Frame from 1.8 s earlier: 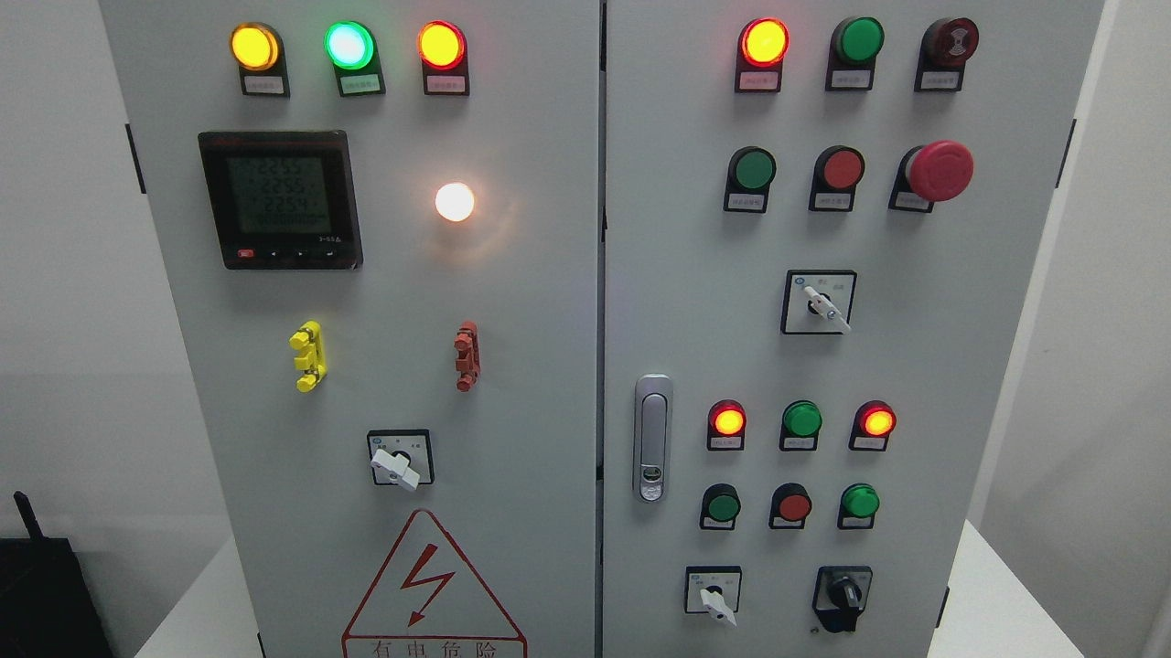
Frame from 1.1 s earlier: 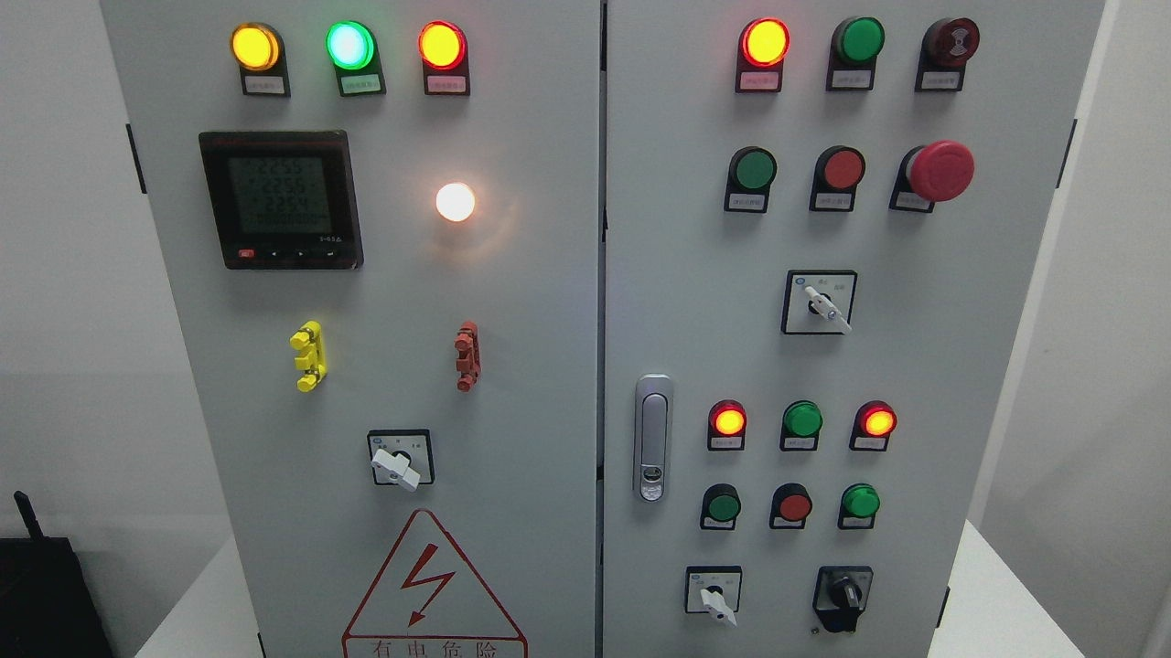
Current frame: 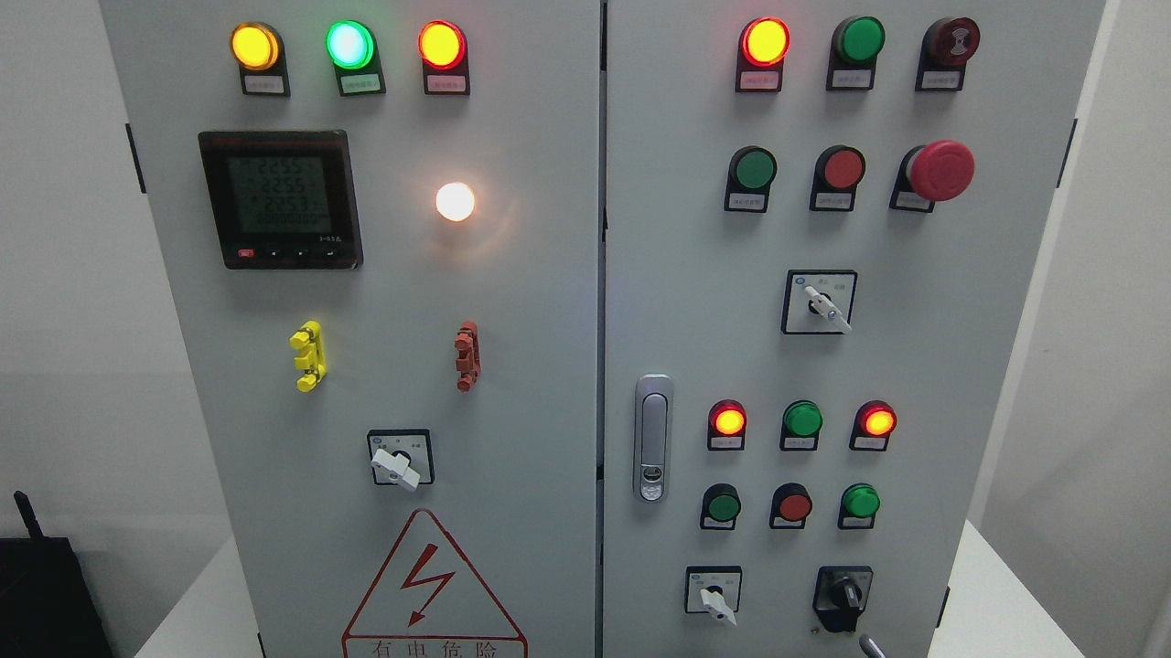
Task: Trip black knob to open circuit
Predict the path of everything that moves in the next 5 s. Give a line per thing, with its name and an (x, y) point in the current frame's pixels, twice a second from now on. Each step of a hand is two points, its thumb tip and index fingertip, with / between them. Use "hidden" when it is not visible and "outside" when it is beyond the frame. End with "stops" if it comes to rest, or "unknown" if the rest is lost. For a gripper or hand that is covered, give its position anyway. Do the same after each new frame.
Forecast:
robot hand: (842, 656)/(864, 640) (840, 656)/(862, 629) (838, 656)/(859, 620) (838, 656)/(858, 617) (838, 656)/(858, 616) (836, 656)/(858, 616) (834, 656)/(856, 616) (832, 656)/(854, 617) stops

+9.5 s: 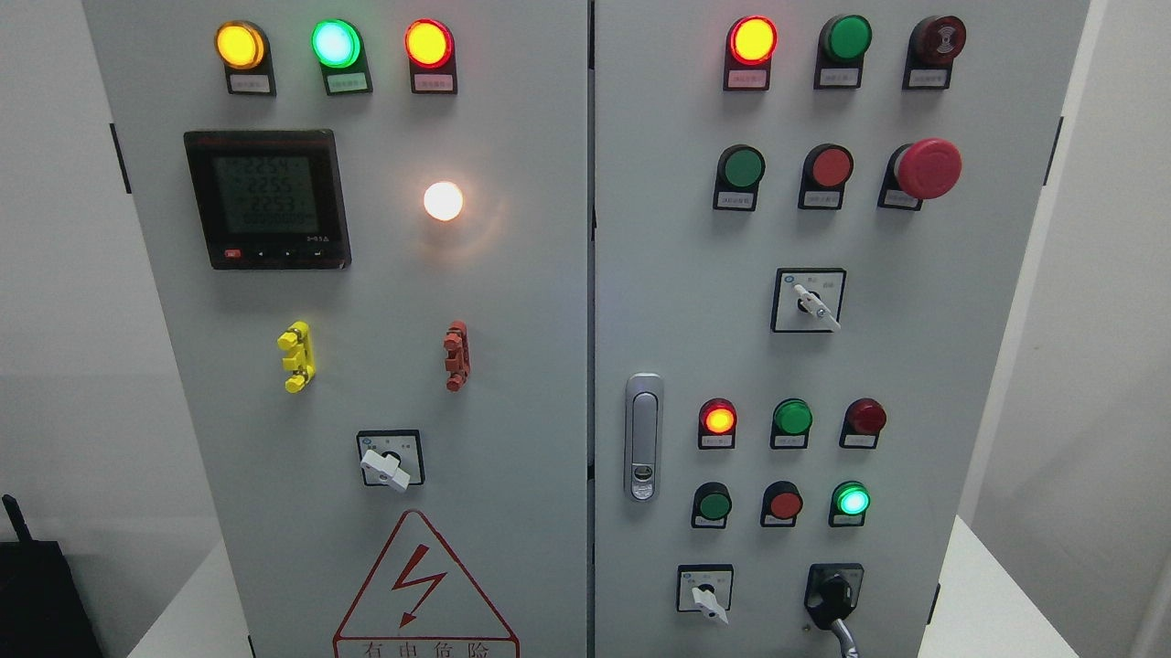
robot hand: (812, 656)/(834, 621) (815, 656)/(837, 621) (819, 656)/(841, 621) (824, 656)/(846, 621) (828, 656)/(850, 621) (837, 656)/(859, 620) (849, 656)/(871, 625) (858, 656)/(880, 632) outside outside outside

